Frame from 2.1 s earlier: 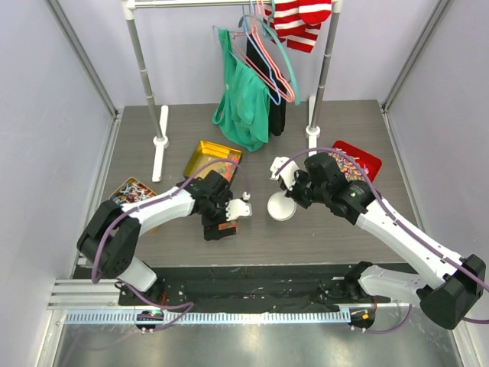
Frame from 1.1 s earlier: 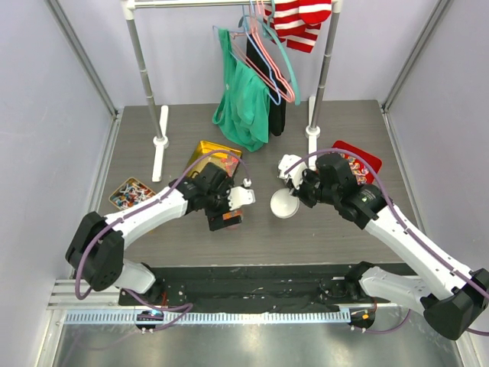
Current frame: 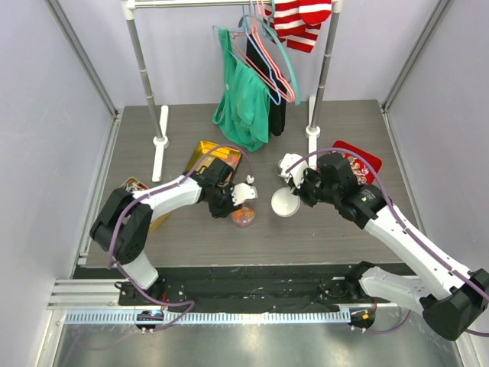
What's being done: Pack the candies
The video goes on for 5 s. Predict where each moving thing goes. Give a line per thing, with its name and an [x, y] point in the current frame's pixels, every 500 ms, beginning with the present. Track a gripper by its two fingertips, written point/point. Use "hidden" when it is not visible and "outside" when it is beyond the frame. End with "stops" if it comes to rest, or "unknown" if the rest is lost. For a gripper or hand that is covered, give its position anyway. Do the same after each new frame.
round metal lid: [285, 202] [285, 200] [266, 197] [252, 194] [245, 194] [243, 198] [243, 198] [240, 202] [235, 202] [232, 191] [248, 187]
robot's left gripper: [225, 210]/[226, 217] [218, 195]/[221, 203] [210, 174]/[221, 199] [210, 176]/[214, 206] [222, 173]/[221, 204] [237, 182]/[234, 203] [236, 194]/[235, 198] [231, 202]/[231, 206] [225, 206]/[225, 210] [220, 201]/[220, 204] [242, 194]/[242, 197]
robot's right gripper: [293, 188]/[293, 188] [294, 187]/[294, 187] [270, 180]/[270, 180] [254, 186]/[254, 186] [244, 186]/[244, 186] [239, 190]/[239, 190] [239, 191]/[239, 191] [251, 193]/[251, 191] [273, 217]/[273, 211] [289, 200]/[296, 181] [279, 195]/[292, 166]

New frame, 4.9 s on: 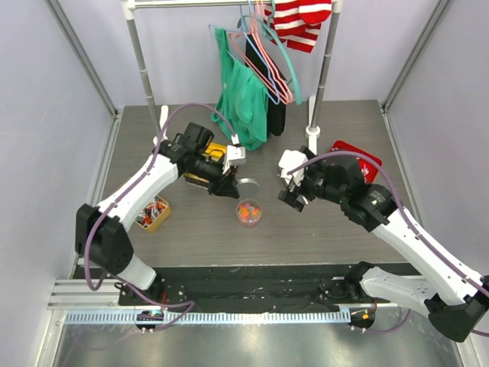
round metal lid: [247, 186] [251, 193] hidden hidden hidden hidden hidden hidden [257, 192] [257, 193] [265, 195]
robot's left gripper: [239, 193]/[239, 196] [246, 201]/[246, 202] [247, 200]/[247, 201] [248, 198]/[247, 200] [248, 198]/[247, 200] [247, 196]/[246, 201] [222, 185]/[225, 205] [224, 199]/[231, 225] [235, 200]/[241, 226] [240, 203]/[246, 228] [249, 206]/[253, 228]
robot's right gripper: [281, 193]/[295, 164] [268, 203]/[276, 173] [257, 206]/[261, 176] [253, 208]/[257, 177] [251, 206]/[254, 178] [251, 206]/[254, 180] [256, 202]/[260, 176] [262, 198]/[269, 172] [260, 202]/[267, 176] [257, 205]/[262, 180] [267, 205]/[273, 182]

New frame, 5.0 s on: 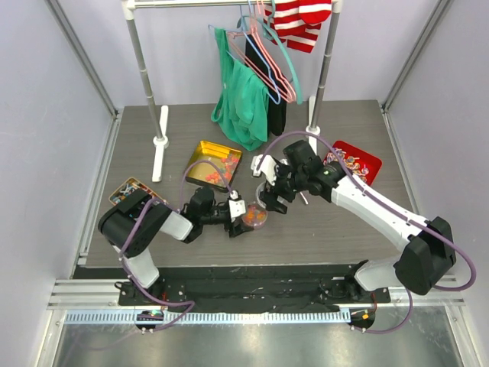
clear candy jar: [254, 216] [264, 221] stops
round metal lid: [265, 195] [269, 206] [266, 218] stops
robot's left gripper: [250, 207]/[254, 228] [262, 211]/[263, 233] stops
robot's right gripper: [268, 206]/[274, 183] [270, 215]/[274, 194] [270, 225]/[272, 205] [266, 226]/[269, 207] stops

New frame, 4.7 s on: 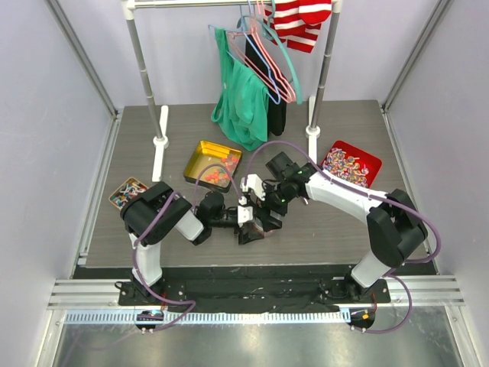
robot's right gripper: [265, 229]/[267, 208] [264, 229]/[266, 209] [265, 230]/[267, 209] [266, 232]/[268, 209] [269, 229]/[272, 207] [266, 219]/[272, 201] [262, 211]/[267, 199] [259, 214]/[264, 201] [261, 209]/[263, 205] [268, 209]/[269, 205] [268, 212]/[270, 208]

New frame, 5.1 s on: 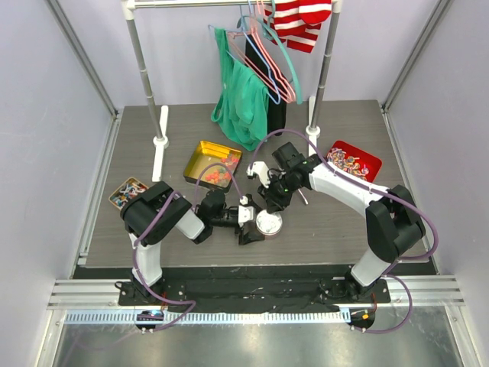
robot's right gripper: [268, 212]/[270, 208] [269, 213]/[270, 209] [269, 213]/[270, 210] [273, 213]/[274, 212] [275, 209]/[276, 206] [270, 208]/[271, 204] [274, 207]/[274, 205] [285, 217]/[285, 215] [273, 203]/[274, 199] [267, 205]/[269, 202] [274, 208]/[275, 206]

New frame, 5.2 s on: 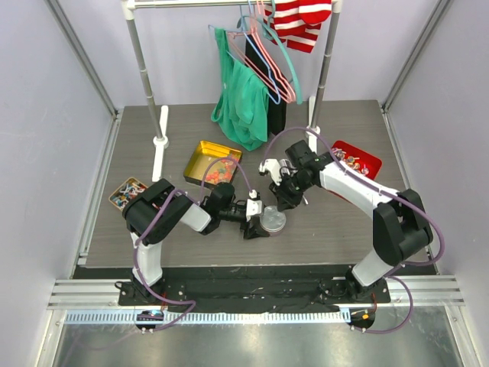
robot's right gripper: [279, 210]/[280, 208] [288, 223]/[289, 221] [275, 208]/[277, 204] [267, 204]/[269, 200] [267, 205]/[268, 204] [277, 208]/[277, 206] [286, 218]/[287, 217] [281, 207]/[282, 203] [267, 202]/[269, 197] [269, 206]/[270, 204] [280, 209]/[281, 208]

